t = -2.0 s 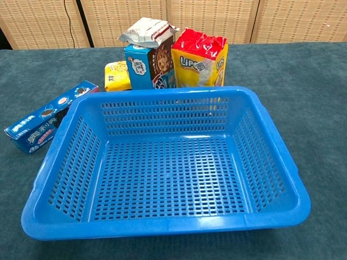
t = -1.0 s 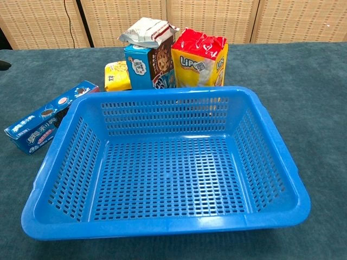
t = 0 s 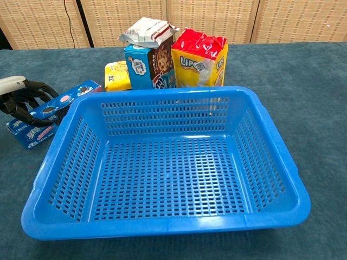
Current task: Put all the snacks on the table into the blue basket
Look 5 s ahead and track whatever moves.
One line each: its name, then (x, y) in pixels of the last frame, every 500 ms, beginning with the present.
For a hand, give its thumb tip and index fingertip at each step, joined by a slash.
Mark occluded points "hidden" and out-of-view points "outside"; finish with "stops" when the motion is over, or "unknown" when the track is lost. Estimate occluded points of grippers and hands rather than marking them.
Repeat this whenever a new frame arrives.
long blue Oreo box: (55, 114) (35, 73) (76, 90) (147, 152) (162, 188) (163, 194) stops
small white snack packet: (149, 32) (149, 32) (149, 32) (149, 32) (149, 32) (149, 32) (149, 32) (150, 32) (157, 32) (147, 29) (151, 42)
left robot hand: (53, 123)/(59, 96) (26, 83)/(33, 51) (44, 111)/(77, 58) (111, 174)/(153, 125) (127, 187)/(187, 100) (98, 89)/(127, 13) (113, 48)/(144, 0) (135, 39)/(164, 1) (150, 49)/(171, 8) (143, 40)/(154, 15) (138, 56)/(162, 24)

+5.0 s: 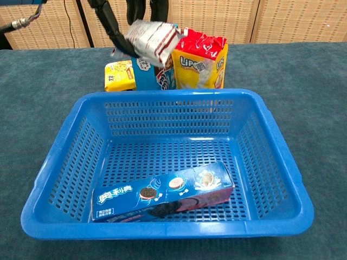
long blue Oreo box: (163, 194) (163, 194) (163, 194) (163, 194) (163, 194) (163, 194) (163, 194) (163, 194) (163, 194) (163, 195) (164, 203)
small white snack packet: (151, 42) (136, 160) (133, 161) (132, 161) stops
yellow and red Lipo bag: (200, 69) (200, 69) (200, 69) (200, 69) (200, 69) (200, 69) (202, 68) (221, 41) (225, 14) (215, 109) (184, 130)
left robot hand: (138, 56)/(162, 24) (121, 143)/(182, 82) outside outside outside outside outside outside outside outside (24, 51)/(43, 0)
right robot hand: outside outside outside (286, 44)/(296, 0) (248, 46)/(248, 0) (192, 53)/(186, 4) (187, 68)/(186, 20) (203, 33)/(209, 0) outside (218, 84)/(181, 2) (346, 46)/(309, 7)

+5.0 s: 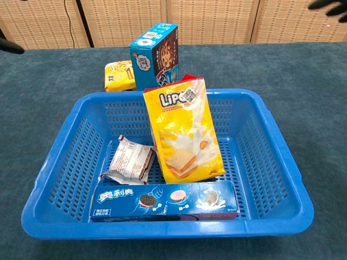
yellow and red Lipo bag: (184, 130) (184, 130) (184, 130) (184, 130) (184, 130) (184, 130) (184, 130) (184, 130) (186, 141) (187, 144) (187, 144)
blue and brown cookie box: (155, 62) (155, 62) (155, 62) (155, 58) (162, 50) (160, 24) (155, 39) (138, 135) (142, 153) (143, 160) (143, 160)
left robot hand: (24, 51)/(43, 0) (99, 24)/(111, 0) (163, 48)/(158, 6) (171, 59)/(157, 22) (173, 47)/(156, 13) (165, 34)/(151, 0) outside (65, 135)/(187, 54) (88, 90)/(168, 15) (86, 57)/(130, 16) (85, 88)/(131, 56)

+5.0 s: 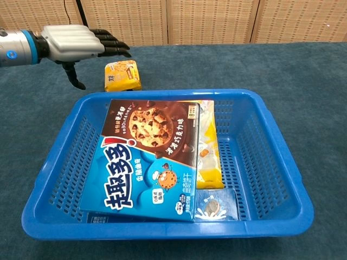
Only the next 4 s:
yellow cracker packet: (121, 77) (121, 77) (122, 73) (121, 45) (124, 50) (112, 65) (91, 82) (84, 102) (85, 107)
left robot hand: (85, 88)/(131, 56) (96, 93)/(144, 71) (108, 90)/(145, 70) (110, 68)/(143, 37) (106, 84)/(151, 37) (92, 103)/(141, 48) (73, 115)/(121, 69) (53, 103)/(114, 22) (19, 76)/(40, 2)

